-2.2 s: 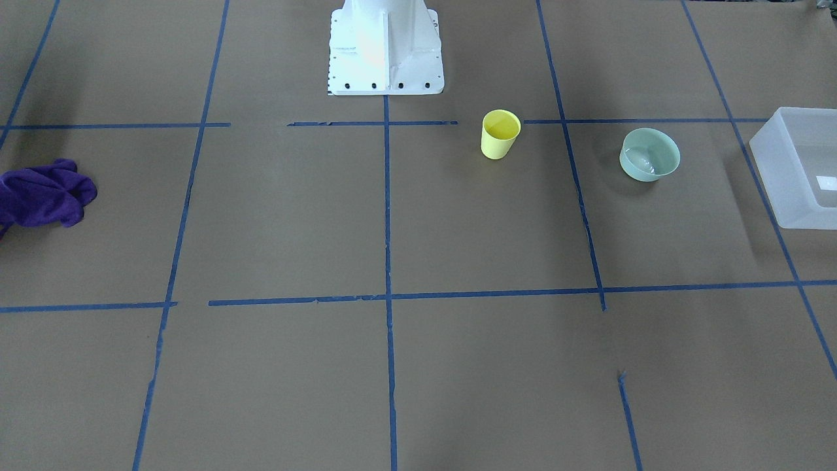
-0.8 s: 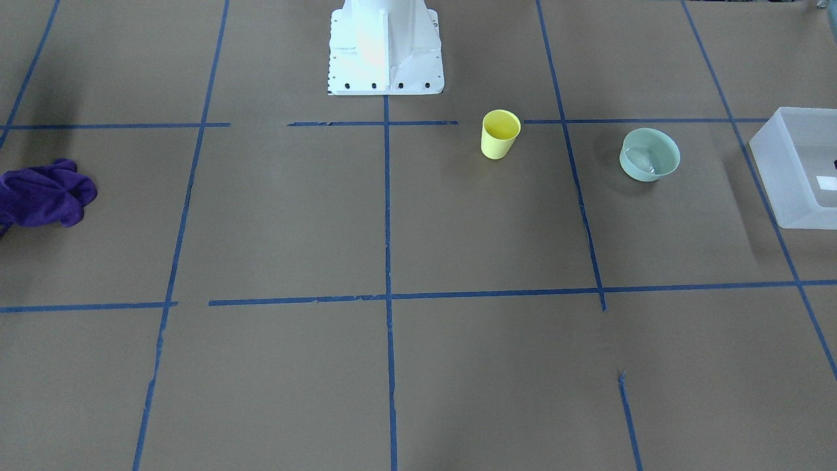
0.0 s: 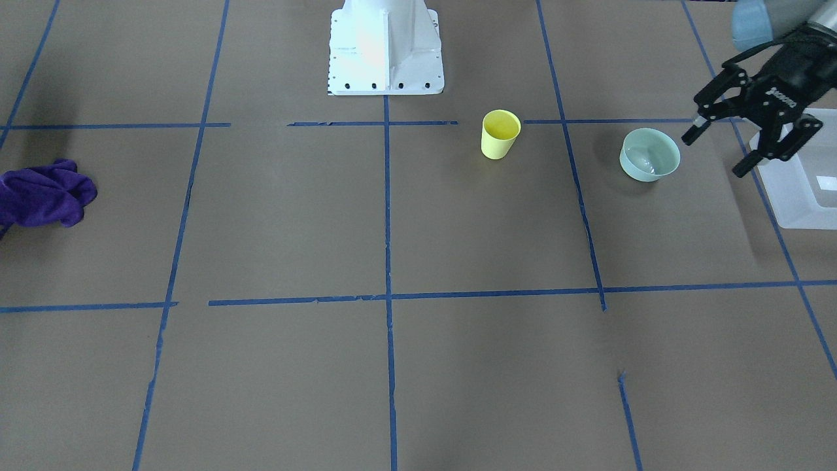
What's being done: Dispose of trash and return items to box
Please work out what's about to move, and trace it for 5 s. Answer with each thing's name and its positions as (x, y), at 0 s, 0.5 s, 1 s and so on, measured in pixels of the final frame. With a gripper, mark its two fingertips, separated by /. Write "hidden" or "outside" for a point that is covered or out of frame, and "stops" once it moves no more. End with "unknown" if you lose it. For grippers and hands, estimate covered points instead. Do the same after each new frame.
yellow cup: (500, 135) (500, 135) (500, 135) (500, 135) (500, 135) (500, 135) (496, 133) (588, 144) (712, 160) hidden hidden
right gripper: (685, 141)/(738, 173) (593, 138)/(643, 156) (501, 134)/(548, 139) (486, 133)/(530, 134) (491, 132)/(529, 133) (501, 131)/(527, 133) (507, 129)/(516, 131) (606, 140)/(611, 144) (736, 156)/(742, 162) outside outside

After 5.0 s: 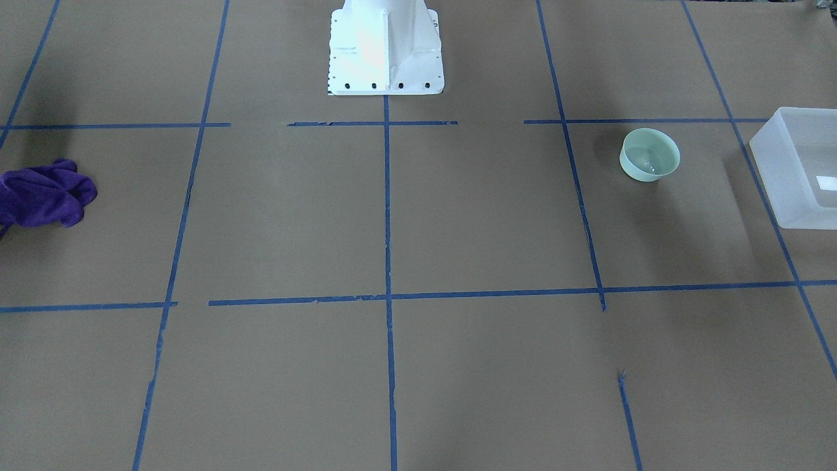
left gripper: outside outside outside outside outside outside outside outside (20, 174)/(0, 181) (10, 177)/(0, 181) (3, 179)/(0, 181)
right gripper: outside outside outside (816, 136)/(821, 137) (823, 137)/(831, 145) (827, 137)/(836, 150) outside outside outside outside outside

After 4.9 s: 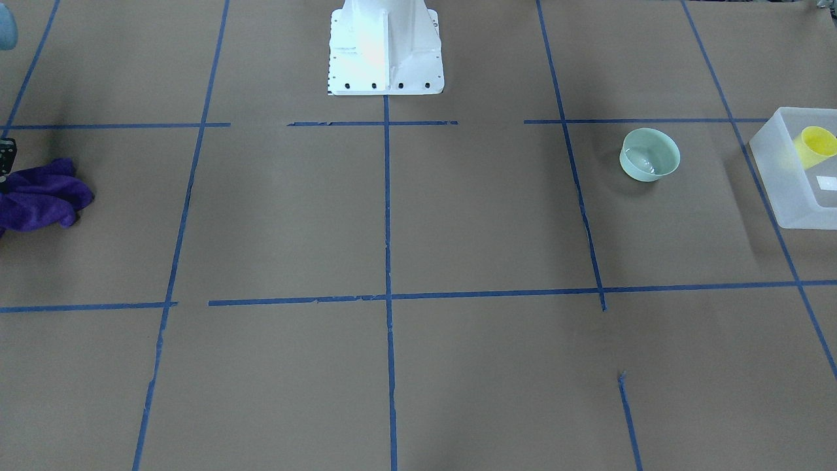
pale green bowl: (650, 154) (650, 154) (650, 154) (650, 154) (650, 154) (650, 154) (650, 154) (650, 154) (650, 154) (657, 149) (668, 140)
right gripper: outside outside outside outside (787, 154)/(836, 166) (747, 167)/(798, 183) (703, 180)/(756, 202) (678, 176)/(726, 195) (660, 165)/(700, 178) (665, 156)/(693, 165) (686, 149)/(700, 154)

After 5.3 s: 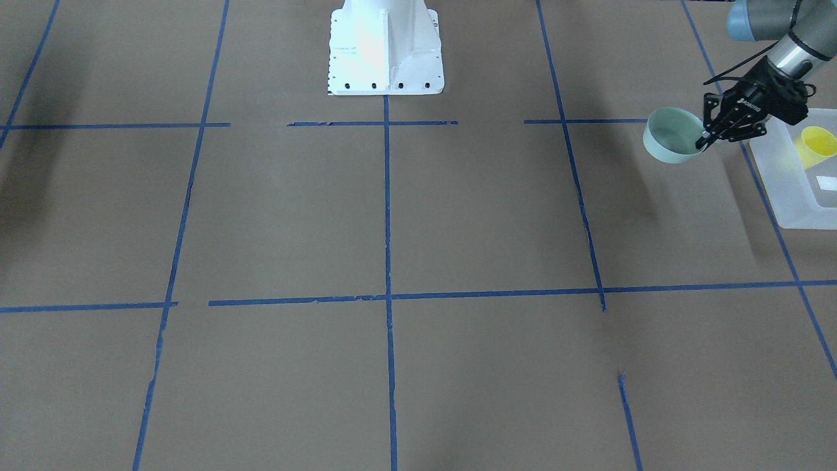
pale green bowl: (675, 135) hidden hidden hidden (833, 185) (831, 188) stops

